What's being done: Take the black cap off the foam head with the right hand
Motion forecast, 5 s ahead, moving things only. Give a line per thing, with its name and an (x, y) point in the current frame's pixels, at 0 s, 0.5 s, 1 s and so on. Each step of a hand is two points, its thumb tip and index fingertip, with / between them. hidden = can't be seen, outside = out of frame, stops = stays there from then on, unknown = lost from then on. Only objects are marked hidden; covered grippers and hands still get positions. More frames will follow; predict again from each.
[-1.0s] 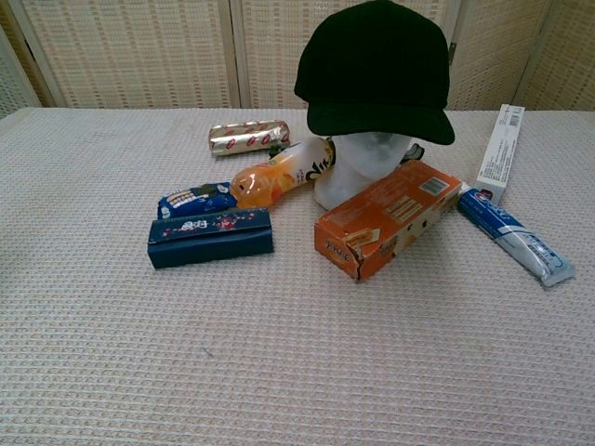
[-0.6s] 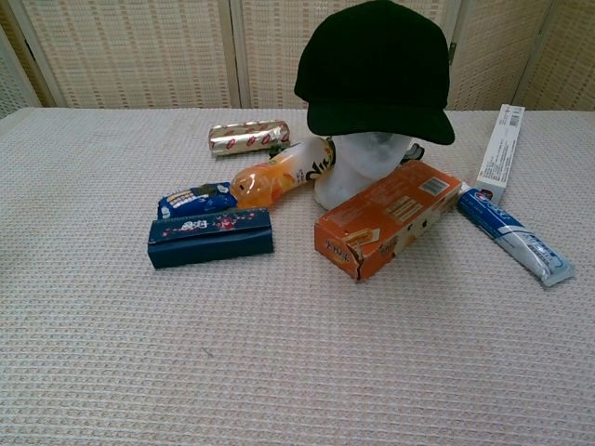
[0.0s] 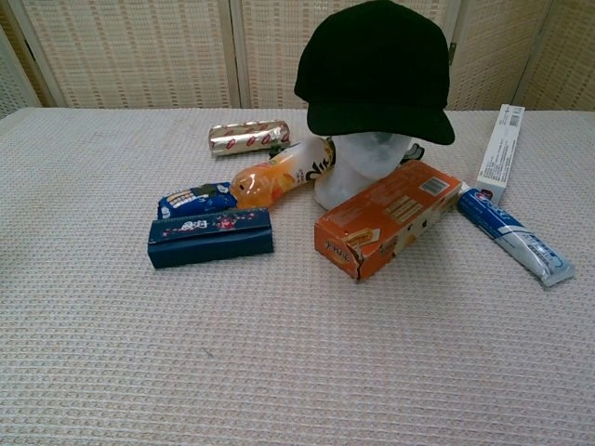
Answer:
black baseball cap: (374, 72) (374, 72) (374, 72) (373, 74) (379, 61) (390, 42) (404, 28) (472, 29) (526, 83) (535, 151) (537, 186)
right robot hand: outside (552, 198)/(537, 122) (445, 167)/(447, 104) (417, 147)/(426, 107) (427, 97)/(436, 77) outside outside outside outside outside (562, 136)/(562, 54)

